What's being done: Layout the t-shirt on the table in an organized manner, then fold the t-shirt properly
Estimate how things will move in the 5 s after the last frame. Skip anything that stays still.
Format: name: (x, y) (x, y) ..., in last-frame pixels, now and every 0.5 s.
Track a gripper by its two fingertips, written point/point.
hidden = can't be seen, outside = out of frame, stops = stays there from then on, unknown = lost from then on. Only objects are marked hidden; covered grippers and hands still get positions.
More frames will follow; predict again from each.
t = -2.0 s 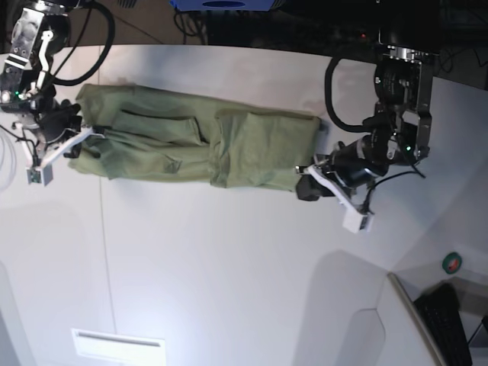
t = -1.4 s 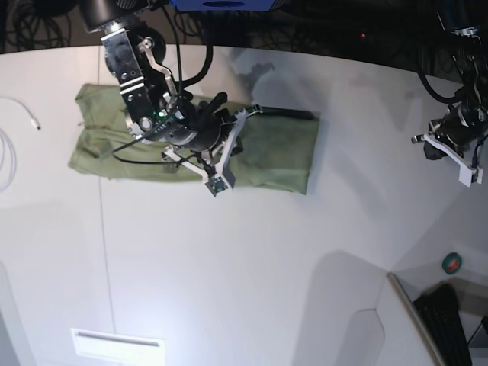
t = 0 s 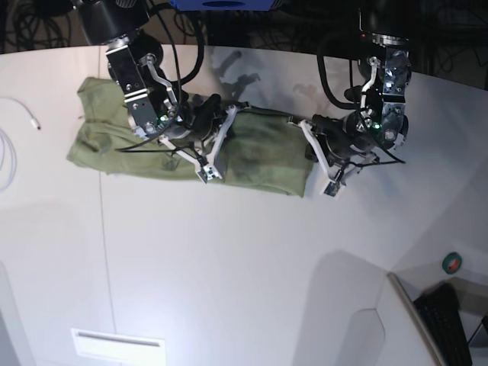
green t-shirt: (193, 140) (193, 140) (193, 140) (193, 141) (194, 141) (194, 141) (195, 141) (203, 140) (217, 142) stops
robot's left gripper: (308, 154)/(308, 154) (309, 134)/(309, 134) (313, 178)/(313, 178) (299, 178)/(299, 178) (296, 197)/(296, 197) (329, 219)/(329, 219) (264, 184)/(264, 184) (272, 160)/(271, 160) (363, 179)/(363, 179) (376, 150)/(376, 150) (338, 151)/(338, 151)
robot's right gripper: (224, 138)/(224, 138) (224, 138)/(224, 138) (224, 138)/(224, 139) (224, 139)/(224, 139) (224, 139)/(224, 139) (221, 141)/(221, 141) (110, 191)/(110, 190) (67, 160)/(50, 144) (100, 152)/(82, 140) (125, 147)/(105, 137) (143, 145)/(124, 135)

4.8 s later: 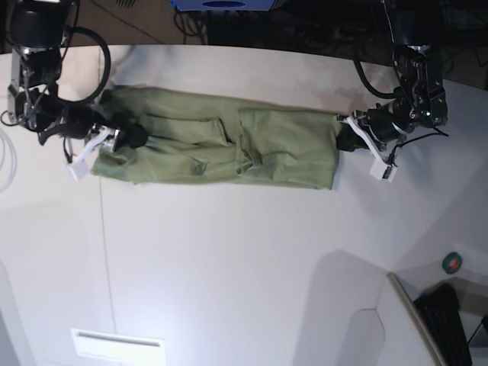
green t-shirt: (217, 142) (217, 143) (217, 147) (219, 154) (228, 153) (231, 153) (235, 153) (239, 153) stops
robot's left gripper: (340, 147)/(340, 147) (339, 150)/(339, 150) (334, 149)/(334, 149) (320, 154)/(320, 154) (303, 153)/(303, 153) (296, 152)/(295, 152) (296, 152)/(296, 152) (297, 152)/(297, 152) (336, 137)/(335, 137) (402, 118)/(402, 118) (411, 123)/(410, 123)
robot's right gripper: (141, 143)/(121, 134) (135, 144)/(125, 140) (127, 150)/(126, 149) (154, 172)/(152, 172) (222, 161)/(219, 161) (242, 171)/(240, 171) (266, 161)/(264, 161) (270, 170)/(268, 169) (263, 167)/(262, 167) (269, 170)/(258, 169) (290, 168)/(264, 167)

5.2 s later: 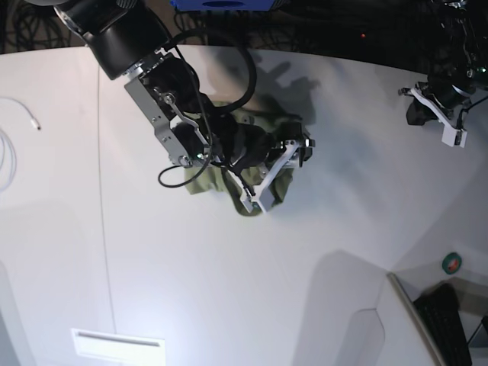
robot's left gripper: (410, 123)/(410, 123) (449, 123)/(449, 123) (447, 121)/(447, 121) (447, 120)/(447, 120) (444, 121)/(444, 121) (445, 121)/(444, 121) (425, 128)/(425, 128) (298, 161)/(298, 161) (297, 149)/(297, 149) (317, 150)/(317, 150) (339, 148)/(338, 148)
robot's right gripper: (304, 158)/(278, 158) (240, 211)/(240, 211) (269, 185)/(268, 185) (301, 189)/(300, 190) (250, 207)/(250, 207) (288, 199)/(287, 199) (315, 200)/(314, 200) (210, 164)/(210, 164) (203, 154)/(202, 153) (193, 187)/(192, 187) (201, 186)/(200, 186)

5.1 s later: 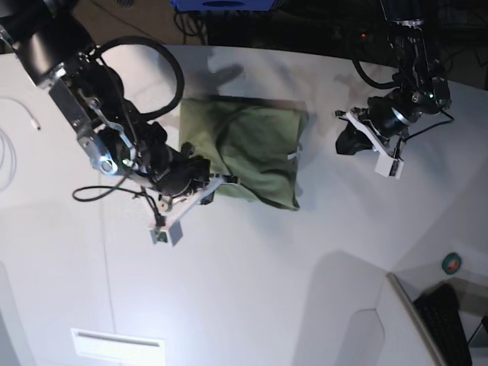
green t-shirt: (241, 149) (240, 150) (240, 150) (232, 148) (223, 146) (215, 143) (202, 143) (191, 159) stops
robot's left gripper: (339, 152)/(339, 151) (333, 181)/(293, 167) (291, 165)/(257, 155) (277, 155)/(273, 153) (251, 194)/(250, 188) (211, 182)/(212, 177) (194, 182)/(195, 176) (181, 215)/(190, 167) (219, 237)/(219, 236) (237, 158)/(237, 158) (223, 129)/(223, 129)
robot's right gripper: (205, 201)/(204, 200) (163, 188)/(163, 188) (165, 184)/(164, 183) (110, 179)/(109, 179) (80, 143)/(80, 143) (88, 122)/(87, 121) (95, 113)/(94, 113) (97, 118)/(96, 118) (109, 128)/(108, 128) (127, 152)/(127, 152) (157, 135)/(157, 135)

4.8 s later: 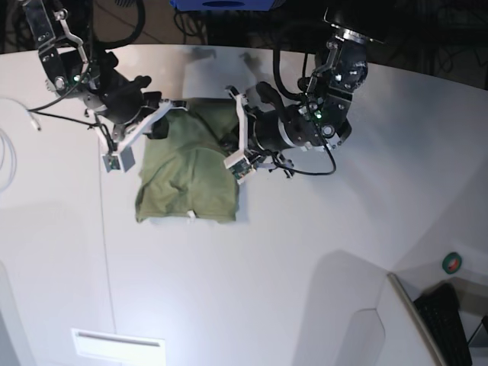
robot's left gripper: (223, 145)/(223, 145) (223, 121)/(223, 121) (226, 144)/(226, 144) (227, 166)/(227, 166) (221, 149)/(221, 149) (423, 144)/(423, 144) (444, 122)/(443, 122) (440, 123)/(440, 123) (419, 114)/(419, 114) (337, 66)/(337, 66) outside
robot's right gripper: (161, 140)/(160, 140) (149, 129)/(148, 129) (156, 138)/(155, 138) (144, 148)/(143, 147) (144, 145)/(143, 145) (166, 131)/(165, 131) (165, 127)/(165, 127) (169, 118)/(168, 118) (120, 111)/(119, 111) (79, 76)/(78, 76) outside

